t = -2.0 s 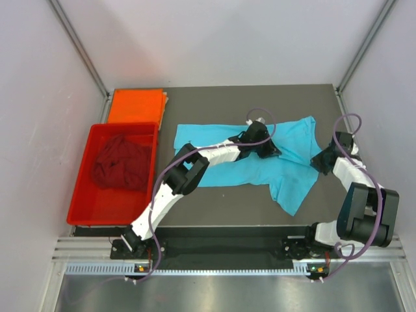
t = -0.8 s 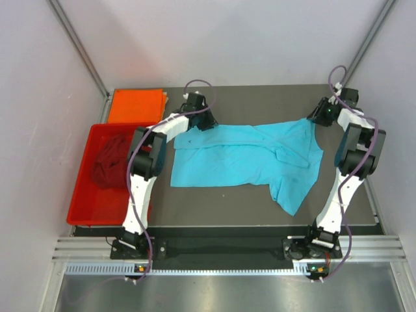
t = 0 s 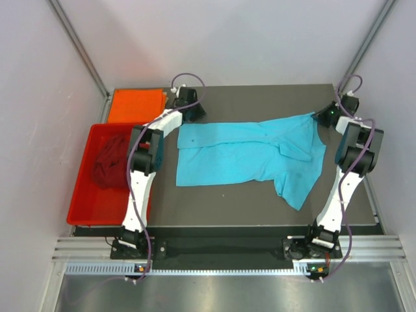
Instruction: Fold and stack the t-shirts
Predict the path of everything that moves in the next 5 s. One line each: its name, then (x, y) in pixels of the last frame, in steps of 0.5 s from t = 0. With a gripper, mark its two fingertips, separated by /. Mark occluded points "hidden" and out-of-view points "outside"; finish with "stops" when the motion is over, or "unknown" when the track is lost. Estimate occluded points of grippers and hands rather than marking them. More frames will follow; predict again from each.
turquoise t-shirt: (257, 155) (260, 152) (262, 151) stops
robot's left gripper: (201, 117)/(205, 114) (196, 115)/(200, 112) (198, 127)/(203, 125) (196, 123)/(199, 121) (191, 113)/(195, 110) (189, 121)/(194, 119) (188, 161)/(193, 160) (190, 164)/(194, 163) (190, 164)/(193, 163) (189, 163)/(191, 163) (184, 163)/(187, 162)
robot's right gripper: (313, 117)/(313, 117) (313, 110)/(316, 113) (312, 111)/(315, 114) (317, 113)/(317, 113) (312, 106)/(314, 108) (316, 111)/(321, 114) (284, 134)/(291, 135) (286, 139)/(291, 139) (286, 144)/(289, 144) (293, 146)/(293, 146) (283, 148)/(289, 147)

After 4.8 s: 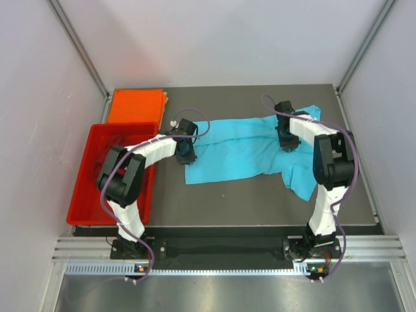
robot's left gripper: (188, 163)/(191, 163) (178, 161)/(181, 161) (186, 176)/(193, 173) (187, 185)/(194, 179) (187, 184)/(194, 178) (185, 183)/(191, 178) (186, 179)/(191, 173) (187, 183)/(190, 175) (191, 184)/(194, 178) (187, 184)/(189, 178) (187, 186)/(189, 180)
robot's right gripper: (289, 151)/(291, 150) (286, 139)/(293, 140) (292, 184)/(296, 189) (306, 196)/(310, 204) (308, 200)/(312, 209) (308, 203)/(309, 204) (310, 202)/(310, 202) (311, 194)/(311, 194) (312, 191)/(312, 191) stops

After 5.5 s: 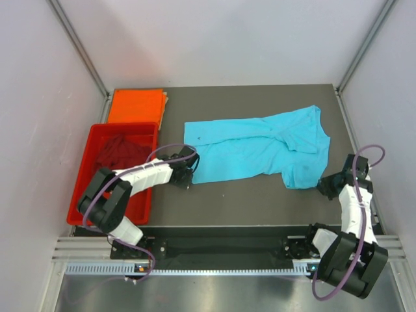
turquoise t-shirt: (263, 148) (260, 150) (259, 148) (258, 145) (257, 142) (257, 139) stops
robot's left gripper: (189, 182)/(189, 182) (179, 180)/(179, 180) (179, 172)/(179, 172) (181, 158)/(181, 158) (176, 152)/(176, 152) (179, 148)/(179, 148) (174, 148)/(179, 143) (181, 159)/(186, 156) (179, 159)/(183, 157) stops
robot's right gripper: (319, 188)/(319, 188) (329, 186)/(330, 186) (328, 179)/(328, 179) (333, 153)/(333, 153) (330, 136)/(330, 136) (328, 133)/(328, 133) (323, 131)/(323, 131) (323, 128)/(323, 128) (312, 129)/(312, 129) (314, 127)/(314, 128) (309, 122)/(309, 122)

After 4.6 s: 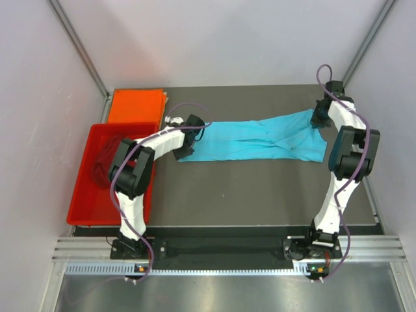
robot's left gripper: (177, 158)/(181, 156) (177, 158)/(181, 156) (176, 158)/(180, 156) (177, 158)/(181, 157) (178, 155)/(190, 152) (188, 157)/(200, 155) (188, 156)/(200, 154) (188, 156)/(200, 154) (188, 160)/(200, 157) (187, 161)/(198, 158) (178, 169)/(188, 167)
robot's right gripper: (313, 127)/(313, 127) (309, 121)/(309, 121) (307, 120)/(307, 120) (298, 119)/(304, 120) (294, 127)/(306, 137) (286, 132)/(296, 143) (284, 138)/(293, 148) (275, 125)/(283, 134) (268, 116)/(277, 122) (272, 129)/(279, 134) (267, 132)/(274, 137)

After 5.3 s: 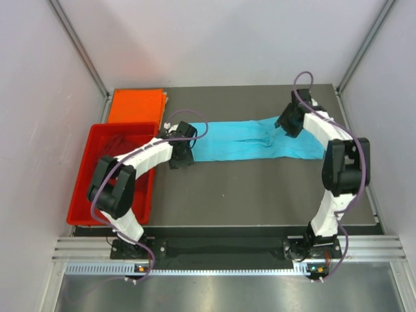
turquoise t-shirt: (256, 138) (256, 138) (256, 138) (258, 138) (263, 137) (266, 136) (265, 135) (261, 137) (251, 145) (246, 148) (252, 144)
robot's left gripper: (178, 167)/(188, 165) (184, 161)/(193, 159) (179, 159)/(188, 157) (175, 161)/(184, 159) (180, 157)/(190, 154) (185, 148)/(196, 146) (193, 145)/(202, 144) (195, 150)/(195, 150) (185, 168)/(185, 168) (178, 169)/(185, 169) (189, 153)/(197, 153)
robot's right gripper: (278, 128)/(287, 134) (316, 153)/(322, 159) (320, 156)/(323, 159) (325, 157)/(325, 158) (334, 143)/(335, 143) (329, 120)/(330, 121) (320, 114)/(328, 119) (324, 113)/(336, 123) (318, 131)/(327, 139) (308, 127)/(312, 133) (310, 122)/(310, 122)

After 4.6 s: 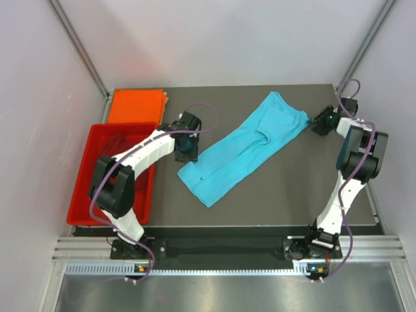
turquoise t-shirt: (246, 148) (254, 143) (259, 140) (259, 140) (259, 141) (254, 148) (254, 154) (255, 158) (255, 158) (256, 156) (260, 152)
robot's left gripper: (185, 162)/(193, 162) (190, 148)/(199, 148) (197, 161)/(206, 161) (200, 163)/(207, 163) (205, 172)/(205, 172) (202, 184)/(202, 184) (206, 200)/(208, 200) (216, 168)/(223, 168) (209, 184)/(216, 184) (210, 184)/(218, 183) (215, 170)/(223, 170)
robot's right gripper: (308, 123)/(312, 129) (312, 116)/(312, 116) (314, 103)/(318, 109) (293, 135)/(300, 143) (249, 183)/(257, 189) (240, 197)/(248, 201) (263, 210)/(263, 210) (275, 181)/(285, 186) (297, 130)/(302, 133) (298, 113)/(302, 116) (297, 104)/(298, 104)

